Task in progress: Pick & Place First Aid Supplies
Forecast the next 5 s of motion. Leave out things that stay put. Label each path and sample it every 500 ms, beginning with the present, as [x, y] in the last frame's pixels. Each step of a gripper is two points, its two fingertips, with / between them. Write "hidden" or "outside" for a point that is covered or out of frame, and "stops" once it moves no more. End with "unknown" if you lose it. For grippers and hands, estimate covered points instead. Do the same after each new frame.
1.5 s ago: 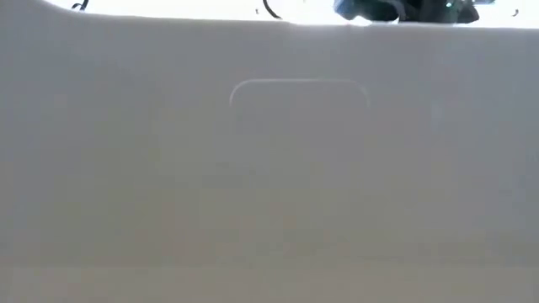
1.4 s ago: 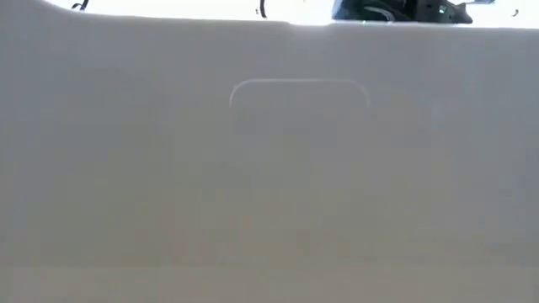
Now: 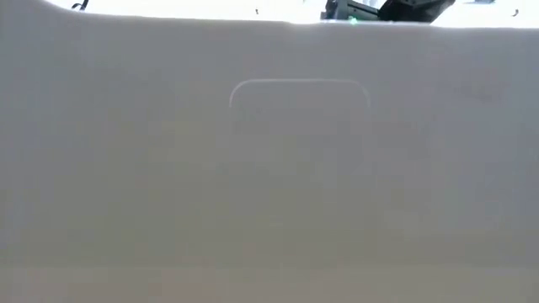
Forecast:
right gripper: outside outside outside [324, 84]/[334, 84] outside [290, 60]/[364, 64] [288, 46]/[328, 48] outside outside outside outside

